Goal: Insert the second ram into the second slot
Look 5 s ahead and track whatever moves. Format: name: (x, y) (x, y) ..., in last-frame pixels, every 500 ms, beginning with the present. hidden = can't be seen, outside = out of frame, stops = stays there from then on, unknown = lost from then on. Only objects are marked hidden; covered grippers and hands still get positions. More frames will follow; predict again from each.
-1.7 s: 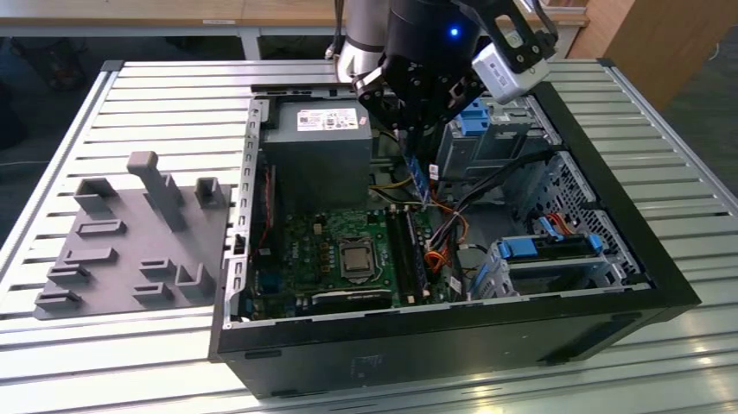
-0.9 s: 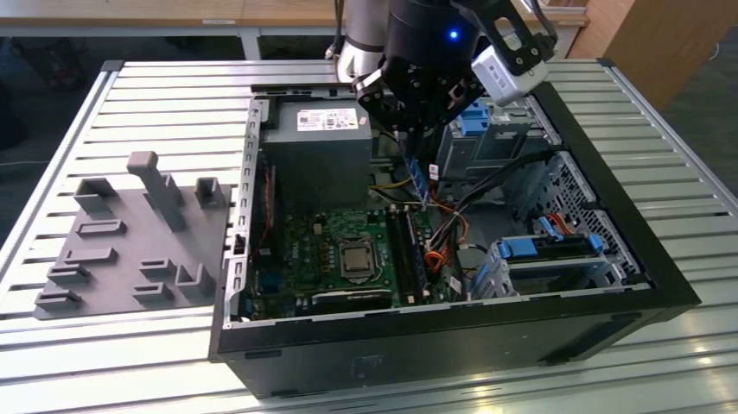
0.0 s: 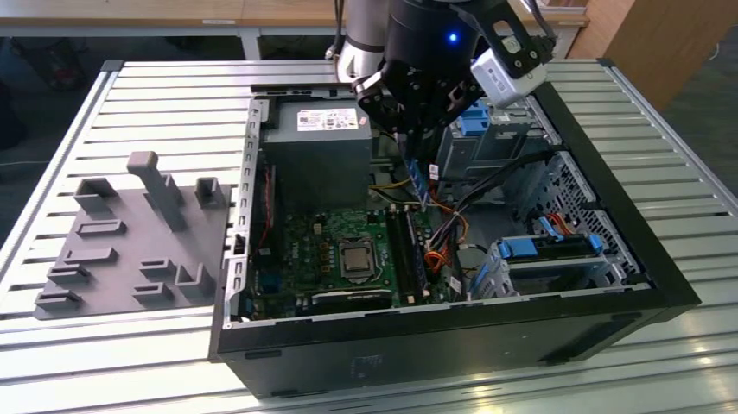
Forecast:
blue RAM stick: (416, 179) (416, 180) (416, 181) (416, 183) (415, 184) (415, 185) (415, 188) (414, 190) stops

